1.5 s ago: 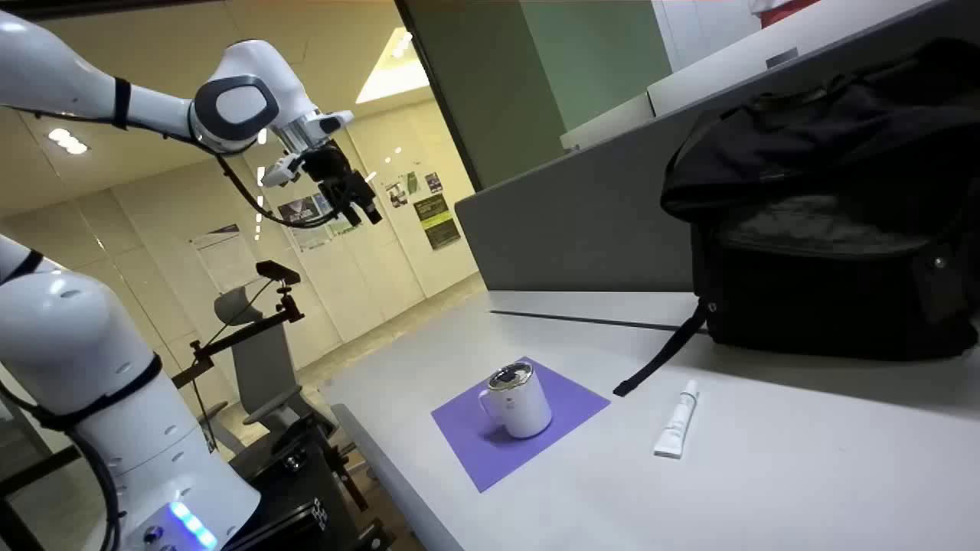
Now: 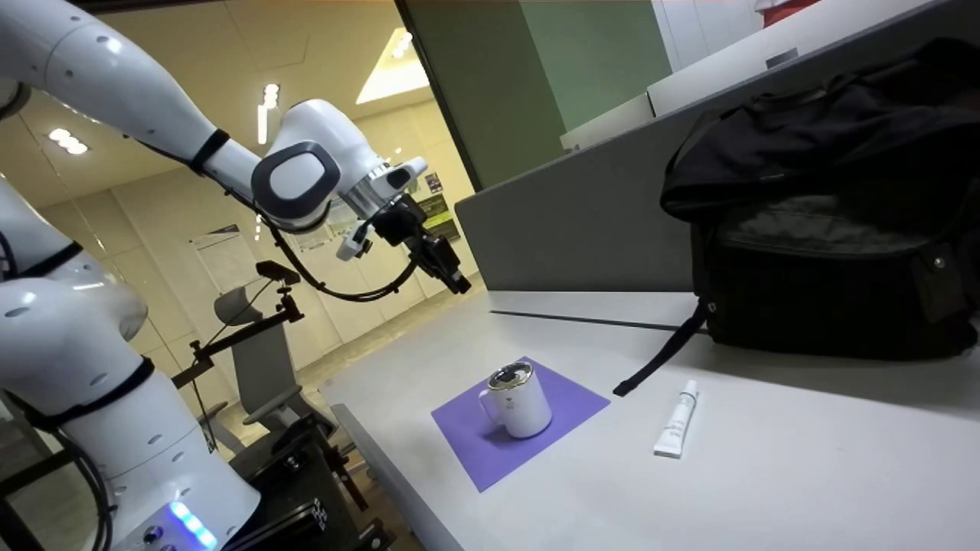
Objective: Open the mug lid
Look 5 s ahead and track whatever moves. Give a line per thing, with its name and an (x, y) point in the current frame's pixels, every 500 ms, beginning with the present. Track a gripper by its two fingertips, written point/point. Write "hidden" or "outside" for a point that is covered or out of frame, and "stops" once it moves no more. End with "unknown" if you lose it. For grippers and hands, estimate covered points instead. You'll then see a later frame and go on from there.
gripper: (468, 288)/(460, 289) (470, 294)/(466, 295) (469, 296)/(468, 296) (478, 316)/(478, 316) (485, 338)/(484, 338) (493, 345)/(493, 345) (496, 348)/(496, 348) (495, 352)/(495, 351) (498, 358)/(497, 358) (503, 370)/(503, 370) (508, 373)/(508, 373)

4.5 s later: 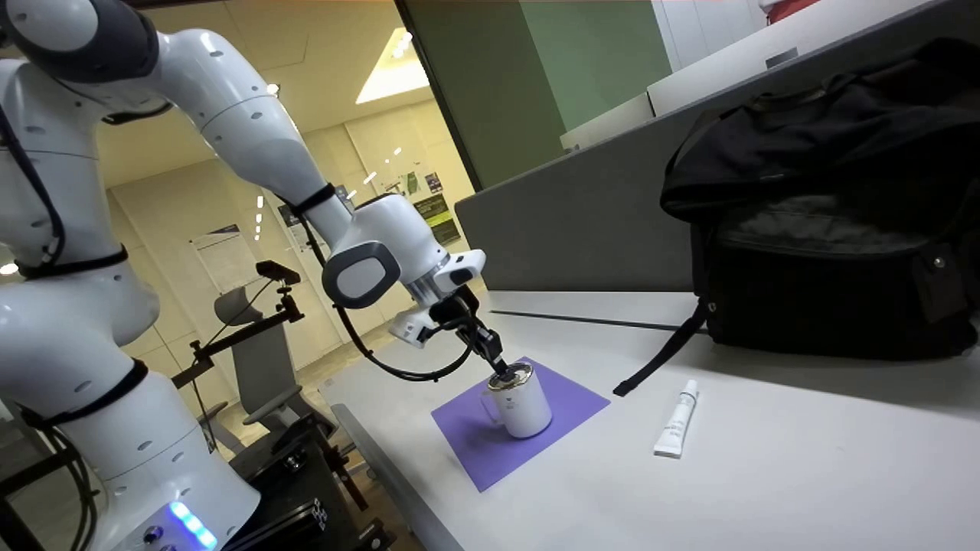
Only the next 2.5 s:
gripper: (504, 370)/(503, 370) (508, 373)/(508, 373) (510, 373)/(510, 373) (513, 373)/(512, 373) (516, 356)/(515, 356) (498, 304)/(494, 303)

